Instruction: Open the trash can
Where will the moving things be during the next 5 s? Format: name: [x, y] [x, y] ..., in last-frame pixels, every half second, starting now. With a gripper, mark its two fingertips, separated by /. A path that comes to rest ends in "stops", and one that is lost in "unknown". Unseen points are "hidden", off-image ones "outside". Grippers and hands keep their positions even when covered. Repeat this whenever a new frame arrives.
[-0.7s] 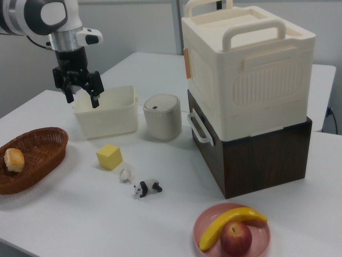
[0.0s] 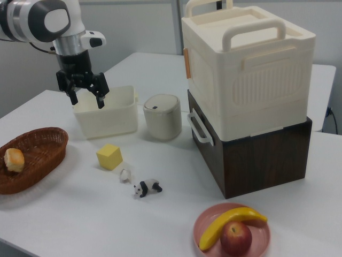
gripper: [102, 107]/[78, 105] [102, 108]/[78, 105] [108, 103]/[96, 102] [136, 93]/[136, 93] [154, 92]/[154, 92] [156, 94]/[156, 94] [155, 100]/[155, 100] [156, 104]/[156, 104] [157, 108]/[156, 108] [157, 103]/[157, 103] [126, 95]/[112, 91]

